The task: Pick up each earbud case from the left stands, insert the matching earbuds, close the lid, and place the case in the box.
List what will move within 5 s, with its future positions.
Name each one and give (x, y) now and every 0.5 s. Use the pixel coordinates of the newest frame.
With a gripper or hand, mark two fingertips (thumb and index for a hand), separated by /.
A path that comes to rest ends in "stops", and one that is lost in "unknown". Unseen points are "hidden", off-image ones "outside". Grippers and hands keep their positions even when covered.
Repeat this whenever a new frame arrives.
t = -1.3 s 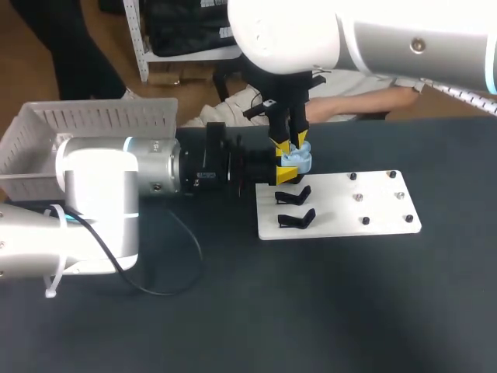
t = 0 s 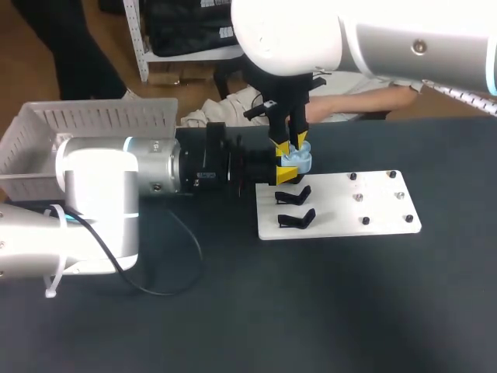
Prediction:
hand on the left: outside outside outside outside outside outside (255, 120)/(247, 125) (236, 115)/(229, 119) (218, 110)/(210, 113) (207, 120)/(184, 124) (210, 123)/(191, 126)
hand on the right: (292, 110)/(287, 120) (292, 110)/(287, 120) (292, 110)/(288, 120) (295, 111)/(291, 121) (302, 116)/(300, 125) (309, 121)/(309, 128) (310, 123)/(311, 130) (302, 121)/(301, 128) (295, 119)/(291, 127) (290, 117)/(284, 124) (296, 107)/(290, 115)
robot's right gripper: (289, 152)/(296, 148) (289, 150)/(296, 147) (288, 149)/(296, 146) (289, 151)/(296, 148) (290, 153)/(297, 149) (289, 152)/(296, 148) (289, 153)/(296, 150) (289, 155)/(296, 152) (289, 155)/(296, 151) (286, 157)/(295, 152) (278, 154)/(300, 143)

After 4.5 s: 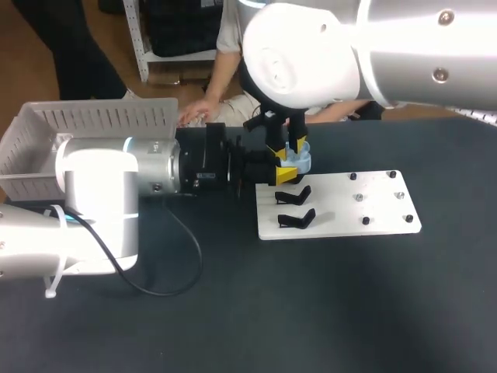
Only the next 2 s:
hand on the left: (207, 120)/(184, 124) (210, 123)/(191, 126) (208, 123)/(189, 127) (212, 125)/(192, 128) (217, 127)/(196, 129)
hand on the right: (290, 117)/(284, 124) (296, 107)/(290, 115) (287, 85)/(277, 90) (282, 97)/(275, 103) (278, 108)/(272, 116)
robot's right gripper: (286, 157)/(295, 152) (278, 154)/(300, 143) (292, 128)/(339, 120) (300, 138)/(346, 131) (304, 151)/(349, 145)

